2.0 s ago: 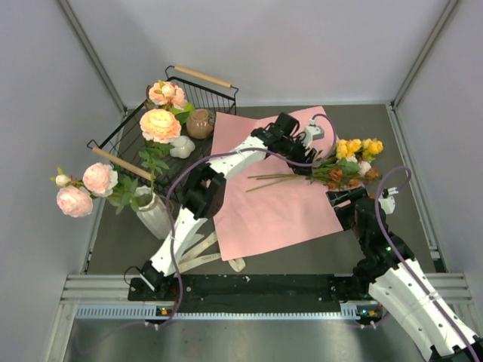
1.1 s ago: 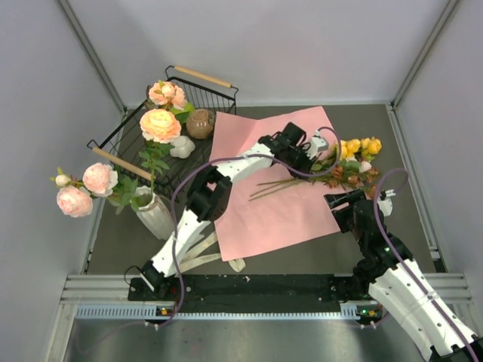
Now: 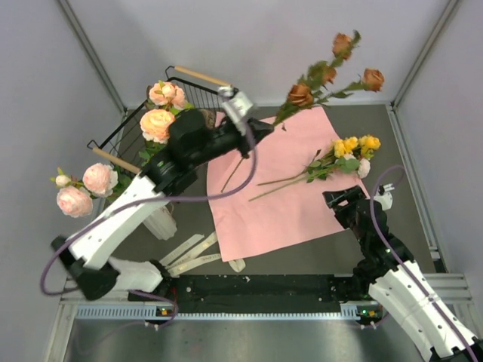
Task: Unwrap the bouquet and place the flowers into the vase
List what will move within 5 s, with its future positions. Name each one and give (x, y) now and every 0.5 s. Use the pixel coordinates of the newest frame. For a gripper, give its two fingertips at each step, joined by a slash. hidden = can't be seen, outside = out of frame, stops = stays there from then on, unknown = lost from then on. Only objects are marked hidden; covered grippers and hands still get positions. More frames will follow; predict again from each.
brown rose stem: (315, 94) (181, 72) (128, 101) (115, 101) (117, 106) (113, 117) (110, 129) (123, 145) (131, 156) stops
pale pink rose stem: (327, 172) (327, 172) (327, 172) (327, 172) (327, 172) (327, 172) (327, 172) (327, 172) (327, 172) (327, 171) (326, 162)
robot's left gripper: (272, 127)/(272, 127) (168, 129)/(168, 129) (129, 147)/(129, 147) (122, 142)/(122, 142) (137, 153)/(137, 153) (131, 161)/(131, 161) (130, 171)/(132, 171) (107, 179)/(130, 177) (134, 186)/(156, 200) (193, 203)/(205, 227) (200, 208)/(210, 232)
robot's right gripper: (325, 193)/(334, 205) (317, 190)/(327, 201) (314, 189)/(323, 199) (313, 189)/(323, 199) (313, 190)/(323, 201) (312, 192)/(320, 202) (307, 191)/(316, 202) (304, 192)/(312, 203) (307, 190)/(312, 198) (304, 175)/(307, 180) (305, 176)/(305, 176)

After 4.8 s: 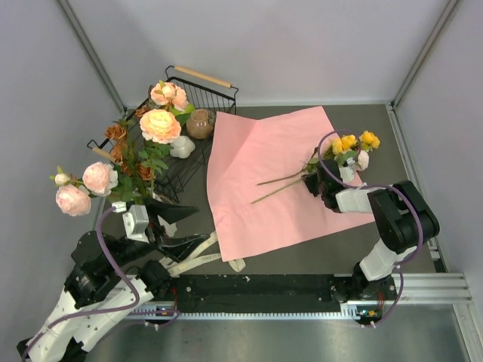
pale pink rose stem: (327, 168) (326, 147) (325, 127) (313, 136) (299, 154) (251, 160) (177, 157) (103, 154) (69, 151) (68, 146) (71, 144)
robot's left gripper: (199, 208)/(209, 233) (200, 205)/(211, 229) (212, 199)/(224, 218) (257, 194)/(261, 207) (278, 196)/(283, 209) (287, 192)/(291, 203) (289, 193)/(289, 193) (162, 174)/(162, 174) (92, 163)/(92, 163) (98, 161)/(98, 161) (79, 154)/(79, 154)
robot's right gripper: (304, 177)/(305, 177) (309, 164)/(309, 164) (315, 150)/(315, 150) (285, 196)/(285, 196) (283, 207)/(283, 207) (283, 213)/(283, 212) (282, 220)/(281, 199) (279, 199)/(293, 182) stops

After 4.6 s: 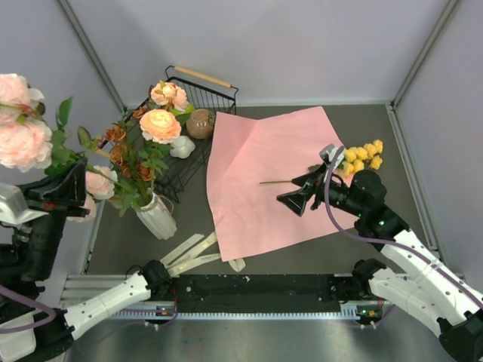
pale pink rose stem: (47, 141) (80, 145) (114, 149) (131, 174) (136, 183) stops
yellow rose stem: (337, 163) (337, 163) (337, 163) (337, 163) (337, 163) (337, 163) (335, 162) (313, 161) (280, 164) (269, 171) (266, 176)
robot's left gripper: (83, 156)/(83, 156) (89, 156)/(89, 156) (131, 171)/(131, 171) (107, 178)/(135, 181) (84, 168)/(109, 192) (251, 200)/(256, 221) (263, 219)/(268, 232) (262, 212)/(270, 225) (251, 192)/(257, 209) (267, 195)/(272, 212) (278, 200)/(280, 209)
robot's right gripper: (277, 196)/(292, 180) (277, 196)/(291, 180) (277, 196)/(291, 181) (276, 196)/(290, 182) (282, 181)/(301, 182) (324, 174)/(333, 189) (320, 165)/(325, 173) (307, 145)/(307, 146) (277, 179)/(277, 178) (274, 206)/(274, 205) (270, 215)/(270, 214)

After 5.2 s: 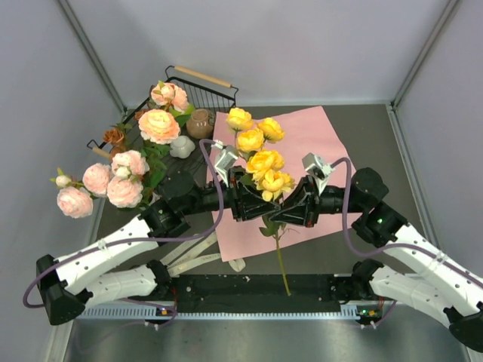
pale pink rose stem: (134, 184) (134, 184) (131, 184) (127, 184) (126, 184) (126, 185) (125, 186) (124, 185) (124, 183) (121, 185) (120, 186)
yellow rose stem: (266, 177) (171, 171) (88, 171) (80, 175) (111, 175) (140, 177) (159, 177) (160, 176) (155, 182) (152, 183) (160, 174)
robot's left gripper: (279, 201)/(280, 205) (244, 187)/(244, 187) (132, 175)/(132, 175) (116, 175)/(116, 175) (120, 169)/(120, 169) (148, 178)/(148, 178) (166, 189)/(166, 189) (160, 186)/(162, 187) (126, 167)/(157, 190) (145, 175)/(165, 192) (141, 184)/(159, 192)
robot's right gripper: (268, 216)/(268, 215) (267, 210)/(277, 187) (271, 198)/(289, 180) (271, 198)/(288, 181) (271, 199)/(288, 181) stops

